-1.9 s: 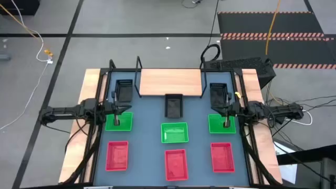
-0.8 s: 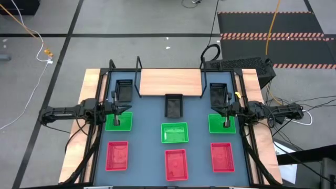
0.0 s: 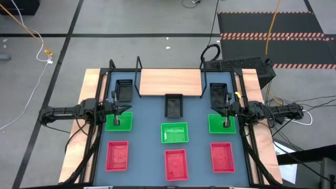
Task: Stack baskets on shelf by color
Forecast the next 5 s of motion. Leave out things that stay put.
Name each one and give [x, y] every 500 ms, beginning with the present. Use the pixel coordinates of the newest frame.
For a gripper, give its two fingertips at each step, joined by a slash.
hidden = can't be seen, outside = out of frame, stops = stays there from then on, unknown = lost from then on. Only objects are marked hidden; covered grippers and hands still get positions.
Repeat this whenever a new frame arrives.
black plastic basket: [124, 91] [124, 91] [124, 91] [124, 91] [124, 91] [124, 91] [124, 91] [124, 90] [122, 83] [119, 70] [123, 60]
robot's left gripper: [132, 107]/[132, 107] [132, 107]/[132, 107] [132, 107]/[132, 107] [127, 103]/[127, 103] [132, 103]/[132, 103] [135, 103]/[136, 109] [131, 97]/[133, 103] [129, 97]/[132, 102] [128, 96]/[130, 99] [128, 90]/[128, 91] [132, 69]/[132, 69]
robot's right gripper: [212, 108]/[212, 108] [212, 108]/[212, 108] [212, 107]/[212, 107] [212, 111]/[212, 111] [207, 104]/[208, 100] [206, 108]/[206, 104] [202, 110]/[202, 106] [201, 112]/[201, 108] stops

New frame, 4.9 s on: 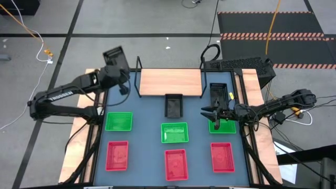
black plastic basket: [117, 60] [146, 58] [156, 76] [152, 81] [151, 80] stops
robot's left gripper: [130, 71]/[130, 72] [156, 72]/[157, 72] [163, 87]/[163, 87] [159, 91]/[159, 92] [157, 89]/[157, 90] [155, 89]/[155, 91] [156, 86]/[156, 93] [175, 105]/[175, 114] [175, 112]/[175, 120] [164, 133]/[160, 137] [163, 131]/[160, 134]

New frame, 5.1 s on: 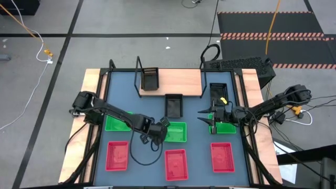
green plastic basket: [173, 132] [172, 132] [179, 92] [177, 71] [177, 72] [176, 74] [171, 77] [170, 79] [171, 79] stops
robot's left gripper: [163, 131]/[160, 133] [161, 136]/[161, 136] [171, 100]/[171, 101] [174, 74]/[174, 75] [175, 83]/[175, 84] [174, 84]/[174, 84] [171, 87]/[171, 87] [169, 88]/[169, 88] [169, 87]/[170, 91] [168, 87]/[167, 91] [167, 84]/[166, 87]

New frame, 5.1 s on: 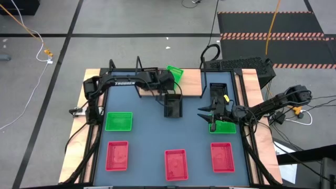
black plastic basket: [150, 79] [149, 79] [147, 78] [147, 78] [147, 78] [147, 78] [147, 78] [141, 76] stops
green plastic basket: [173, 78] [170, 79] [167, 80] [168, 80] [168, 79] [167, 79] [167, 79] [165, 79] stops
robot's left gripper: [167, 85]/[167, 88] [169, 88]/[169, 89] [170, 90]/[170, 91] [171, 88]/[172, 90] [167, 85]/[168, 87] [166, 86]/[167, 89] [156, 83]/[157, 85] [152, 86]/[153, 88] [153, 81]/[154, 83] [150, 79]/[151, 81] [147, 78]/[151, 84]

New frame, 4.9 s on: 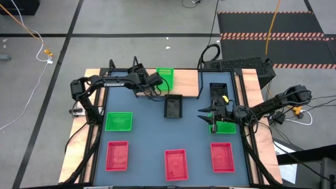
black plastic basket: [139, 76] [141, 76] [144, 77] stops
robot's left gripper: [149, 79]/[151, 85] [147, 81]/[149, 85] [149, 87]/[149, 88] [149, 89]/[149, 90] [150, 90]/[150, 92] [150, 83]/[151, 92] [160, 87]/[162, 97] [186, 108]/[186, 119] [172, 124]/[171, 134] [142, 134]/[140, 145] [128, 170]/[128, 181]
robot's right gripper: [197, 116]/[197, 111] [197, 116]/[197, 111] [197, 115]/[197, 111] [197, 116]/[197, 111] [197, 116]/[197, 111] [197, 116]/[197, 111] [197, 115]/[197, 111] [199, 110]/[199, 105] [200, 90]/[203, 86] [214, 76]/[218, 73] [210, 83]/[214, 78]

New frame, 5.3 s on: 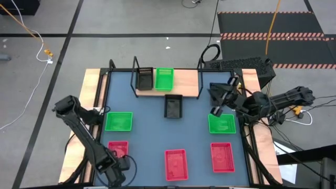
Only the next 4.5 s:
red plastic basket: [117, 155] [117, 155] [117, 154] [118, 154] [123, 153] [141, 127] [158, 98] [175, 74] [186, 72] [188, 74]
robot's left gripper: [116, 171]/[117, 182] [117, 164]/[119, 174] [119, 166]/[120, 173] [128, 168]/[128, 169] [134, 164]/[134, 165] [147, 144]/[147, 144] [166, 107]/[166, 108] [183, 85]/[183, 85] [193, 83]/[193, 83] [193, 85]/[193, 86]
robot's right gripper: [208, 89]/[211, 83] [204, 85]/[207, 80] [204, 84]/[207, 78] [204, 84]/[207, 78] [204, 84]/[207, 78] [203, 85]/[206, 79] [203, 82]/[206, 77] [206, 97]/[207, 91] [207, 100]/[208, 95] [207, 101]/[208, 96]

